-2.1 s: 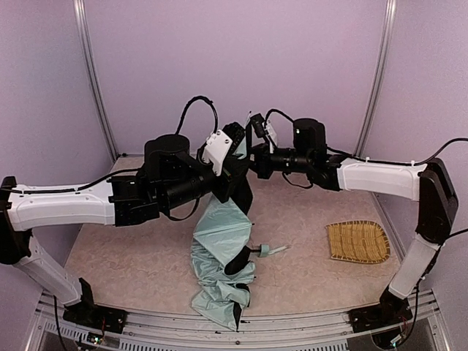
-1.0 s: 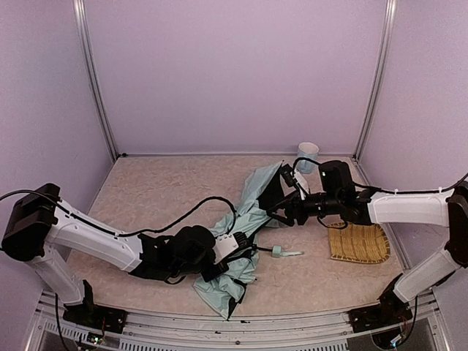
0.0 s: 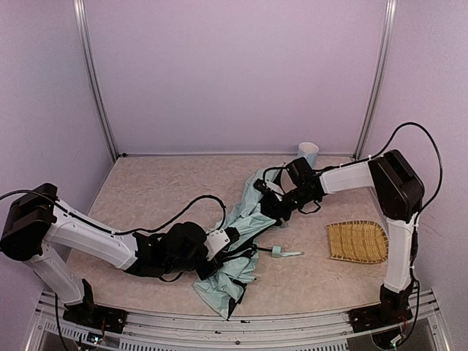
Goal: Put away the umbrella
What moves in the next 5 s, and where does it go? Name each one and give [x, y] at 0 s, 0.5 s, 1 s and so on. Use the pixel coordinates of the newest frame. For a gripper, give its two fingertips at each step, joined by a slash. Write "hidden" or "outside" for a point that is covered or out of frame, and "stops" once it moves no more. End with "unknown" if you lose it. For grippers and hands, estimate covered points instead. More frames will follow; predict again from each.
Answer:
mint green folding umbrella: [241, 240] [240, 244] [240, 241] [241, 244] [241, 245] [244, 241] [244, 240] [239, 244] [232, 250] stops
robot's left gripper: [226, 254]/[226, 254] [224, 253]/[225, 253] [223, 252]/[224, 252] [223, 251]/[223, 251] [223, 250]/[223, 250] [222, 250]/[222, 250] [225, 226]/[239, 250] [223, 217]/[233, 236] [194, 214]/[207, 225] [193, 235]/[201, 251] [190, 230]/[202, 245]
robot's right gripper: [258, 223]/[263, 212] [253, 231]/[253, 228] [260, 220]/[260, 218] [267, 239]/[269, 235] [264, 242]/[264, 242] [279, 180]/[279, 180] [285, 160]/[285, 160] [253, 217]/[254, 217] [202, 258]/[202, 258] [202, 257]/[202, 257] [205, 200]/[205, 200]

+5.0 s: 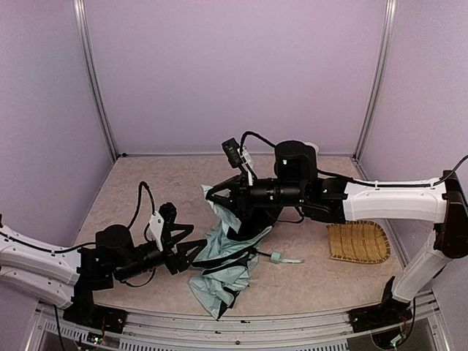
mint green folding umbrella: [233, 250] [234, 249] [234, 249] [239, 246] [239, 246] [228, 255] [214, 267] [215, 263] [216, 262] [226, 244] [274, 164]
robot's left gripper: [194, 227]/[207, 241] [223, 202]/[232, 211] [225, 200]/[226, 200] [215, 219]/[215, 219] [203, 249]/[203, 249] [187, 272]/[187, 273] [185, 281]/[185, 281] [175, 248]/[175, 248] [172, 246]/[172, 246] [176, 247]/[177, 248] [195, 245]/[195, 245]
robot's right gripper: [206, 194]/[206, 194] [210, 189]/[210, 189] [212, 189]/[212, 189] [254, 165]/[271, 152] [260, 194]/[279, 180] [238, 253]/[252, 233] [239, 255]/[253, 235] [245, 277]/[255, 252] [243, 278]/[249, 265] [254, 255]/[258, 248] [289, 186]/[295, 181]

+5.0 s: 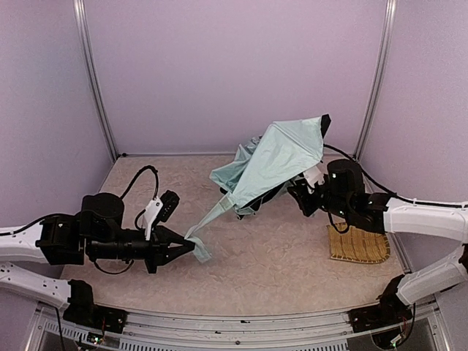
mint green folding umbrella: [274, 165] [279, 163] [293, 156] [308, 149] [291, 173] [269, 196] [248, 218] [229, 238] [223, 249] [224, 252] [251, 228]
robot's left gripper: [193, 245]/[194, 246] [203, 222]/[203, 222] [237, 244]/[237, 244] [213, 205]/[213, 205] [231, 219]/[231, 219] [236, 209]/[236, 209] [227, 211]/[229, 216] [193, 171]/[212, 189] [177, 191]/[204, 218] [168, 216]/[197, 247] [166, 184]/[192, 202]
robot's right gripper: [289, 188]/[295, 184] [294, 181]/[299, 174] [320, 164]/[326, 156] [325, 161]/[331, 152] [306, 187]/[309, 176] [280, 251]/[278, 241] [266, 273]/[264, 264] [259, 265]/[258, 257] [252, 273]/[251, 265] [250, 280]/[248, 272] [271, 232]/[273, 222]

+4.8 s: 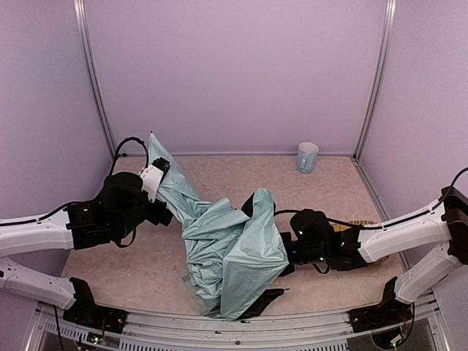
mint green folding umbrella: [228, 245] [289, 199] [278, 172] [274, 194] [269, 216] [265, 232] [261, 237] [255, 233] [252, 194] [252, 168] [257, 162]
robot's left gripper: [148, 180]/[178, 198] [199, 196]/[217, 220] [204, 194]/[218, 219] [191, 169]/[212, 186] [194, 183]/[215, 202] [215, 203]/[232, 232] [215, 204]/[232, 232] [206, 209]/[224, 235] [215, 219]/[227, 239] [223, 215]/[235, 235] [238, 226]/[238, 226]
robot's right gripper: [254, 259]/[253, 250] [299, 195]/[303, 185] [313, 166]/[317, 156] [309, 187]/[324, 163] [308, 192]/[327, 166] [275, 187]/[288, 167] [257, 243]/[263, 224] [254, 229]/[256, 224] [253, 185]/[256, 180] [253, 160]/[257, 154] [258, 154]/[262, 149]

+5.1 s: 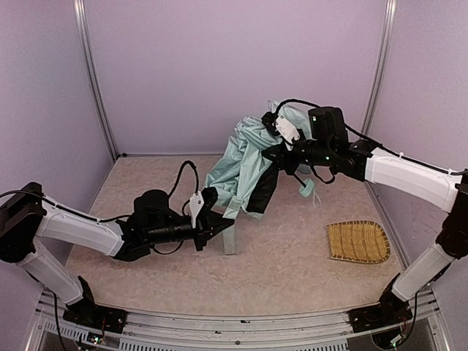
mint green folding umbrella: [257, 161] [257, 170] [256, 201] [242, 235] [235, 244] [234, 244] [233, 243] [233, 243] [233, 243] [241, 243] [246, 241]
robot's left gripper: [233, 221]/[233, 221] [224, 206]/[224, 206] [228, 192]/[228, 192] [234, 206]/[234, 206] [223, 215]/[223, 215] [182, 160]/[201, 179] [175, 146]/[202, 161] [208, 240]/[216, 271] [216, 243]/[220, 272] [232, 253]/[234, 266] [235, 254]/[237, 261]
robot's right gripper: [264, 151]/[269, 146] [258, 177]/[260, 169] [256, 234]/[255, 225] [242, 266]/[240, 258] [235, 276]/[234, 269] [233, 277]/[233, 270] [232, 271]/[231, 266] [231, 266]/[231, 263] [230, 267]/[230, 264] [241, 263]/[242, 258] [262, 234]/[267, 220]

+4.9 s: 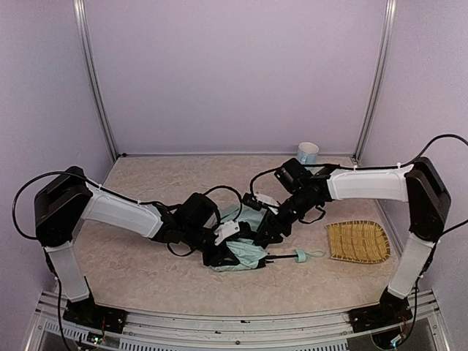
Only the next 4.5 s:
robot's left gripper: [235, 255]/[237, 263] [235, 254]/[236, 260] [235, 256]/[236, 260] [234, 254]/[235, 259] [212, 220]/[219, 243] [227, 248]/[228, 281] [227, 239]/[228, 270] [230, 236]/[231, 263] [236, 252]/[236, 262] [240, 254]/[241, 262]
robot's right gripper: [255, 244]/[258, 232] [259, 272]/[258, 247] [246, 267]/[243, 243] [244, 258]/[244, 251] [244, 257]/[244, 251] [244, 260]/[243, 255] [242, 260]/[242, 256] [242, 259]/[241, 256] [246, 257]/[246, 250] [263, 248]/[268, 230]

